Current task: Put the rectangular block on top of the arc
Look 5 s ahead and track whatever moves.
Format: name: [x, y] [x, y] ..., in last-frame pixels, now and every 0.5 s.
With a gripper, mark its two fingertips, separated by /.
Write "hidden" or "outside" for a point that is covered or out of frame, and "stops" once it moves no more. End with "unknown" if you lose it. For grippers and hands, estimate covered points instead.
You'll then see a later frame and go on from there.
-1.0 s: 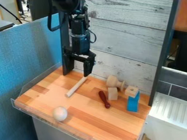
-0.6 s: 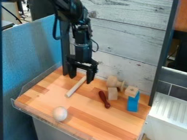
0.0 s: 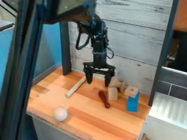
rectangular wooden block: [112, 94] [112, 94] [112, 94] [112, 94] [111, 94] [109, 84] [115, 74] [125, 77] [128, 82] [130, 84] [132, 87]
black robot gripper: [89, 84]/[107, 87] [95, 85]/[113, 86] [101, 90]/[119, 90] [103, 93]/[121, 94] [104, 95]/[119, 97] [102, 84]/[115, 86] [108, 75]/[121, 78] [117, 77]/[131, 81] [121, 82]/[135, 86] [122, 84]/[136, 88] [124, 87]/[138, 91]

